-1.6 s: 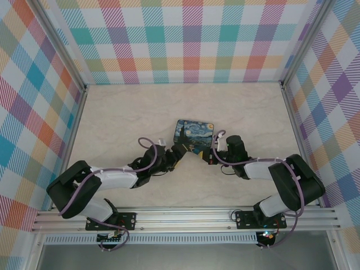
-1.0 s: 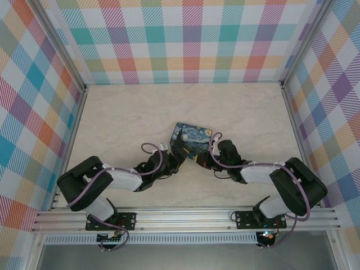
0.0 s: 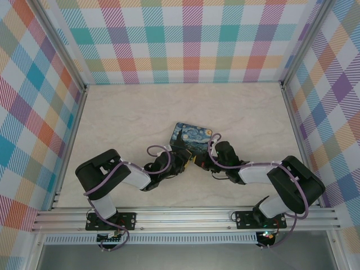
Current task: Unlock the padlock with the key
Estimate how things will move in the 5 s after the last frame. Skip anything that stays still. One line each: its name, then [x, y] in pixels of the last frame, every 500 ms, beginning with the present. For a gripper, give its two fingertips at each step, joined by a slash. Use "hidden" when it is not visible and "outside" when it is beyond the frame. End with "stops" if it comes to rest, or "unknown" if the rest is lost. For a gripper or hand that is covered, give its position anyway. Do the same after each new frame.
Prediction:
small blue padlock: [188, 155] [188, 153] [187, 151] [187, 149] [187, 149] [187, 149] [187, 149] [186, 148] [184, 146] [183, 147] [182, 154]
robot's left gripper: [189, 159]/[191, 154] [189, 156]/[189, 156] [187, 154]/[187, 154] [185, 149]/[185, 149] [186, 149]/[186, 149] [187, 150]/[187, 149] [187, 149]/[187, 149] [187, 149]/[187, 149] [186, 149]/[186, 149] [185, 150]/[185, 150] [181, 155]/[181, 155]
robot's right gripper: [193, 160]/[194, 160] [193, 159]/[194, 160] [197, 159]/[204, 159] [196, 160]/[205, 147] [194, 159]/[198, 147] [194, 157]/[196, 149] [194, 154]/[196, 150] [193, 154]/[194, 152] [193, 152]/[193, 152] [189, 156]/[192, 151] [196, 158]/[208, 147]

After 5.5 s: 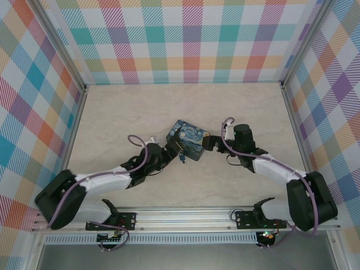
Starry Night tin box: [188, 140] [183, 137] [178, 134] [178, 134] [178, 134] [178, 134] [177, 134] [176, 134] [175, 134] stops
small blue padlock: [182, 156] [182, 155] [180, 152] [180, 152] [180, 152] [180, 152] [179, 152] [178, 152] [177, 151] [178, 150] [178, 148]
small silver key: [184, 163] [183, 161] [181, 159] [181, 159] [181, 159] [181, 159] [181, 159] [180, 158] [179, 158] [179, 156] [178, 155]
robot's left gripper: [170, 154]/[178, 147] [149, 151]/[160, 143] [145, 151]/[156, 142] [152, 133]/[161, 123] [163, 122]/[170, 113] [164, 124]/[172, 115] [166, 122]/[173, 113] [166, 122]/[173, 113] [166, 123]/[173, 114] [164, 126]/[171, 117] [163, 127]/[170, 119]
robot's right gripper: [202, 140]/[216, 142] [191, 128]/[203, 133] [189, 118]/[200, 121] [191, 148]/[200, 150] [182, 151]/[187, 153] [182, 151]/[186, 152] [181, 151]/[184, 153] [179, 151]/[182, 153] [180, 148]/[184, 150] [184, 139]/[189, 141] [184, 146]/[189, 148]

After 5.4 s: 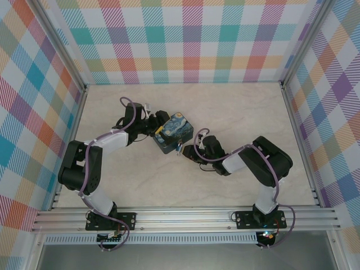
small blue padlock: [179, 147] [179, 147] [179, 147] [178, 146] [182, 141] [187, 137] [199, 143] [198, 166] [199, 167] [200, 169] [200, 170]
small silver key: [178, 154] [178, 154] [177, 153] [177, 152] [180, 147] [185, 142] [197, 150] [197, 173] [199, 174] [200, 175] [201, 177]
robot's left gripper: [162, 127]/[170, 118] [162, 127]/[170, 118] [162, 127]/[170, 118] [162, 127]/[170, 118] [163, 127]/[170, 119] [163, 127]/[170, 119] [151, 122]/[162, 112] [134, 146]/[146, 136] [125, 151]/[139, 140] [110, 145]/[126, 134] [100, 146]/[120, 138]
robot's right gripper: [182, 151]/[185, 152] [180, 149]/[183, 150] [179, 147]/[182, 149] [179, 146]/[180, 147] [183, 143]/[183, 143] [191, 137]/[191, 137] [200, 144]/[200, 144] [199, 165]/[200, 166] [202, 167]/[206, 169] [222, 138]/[237, 139] [238, 139]/[257, 140]

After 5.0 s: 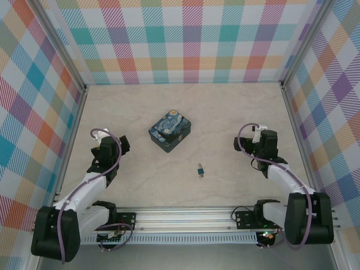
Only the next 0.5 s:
robot's left gripper: [100, 146]/[120, 138] [110, 140]/[129, 137]
robot's right gripper: [238, 139]/[257, 140] [236, 134]/[254, 133]

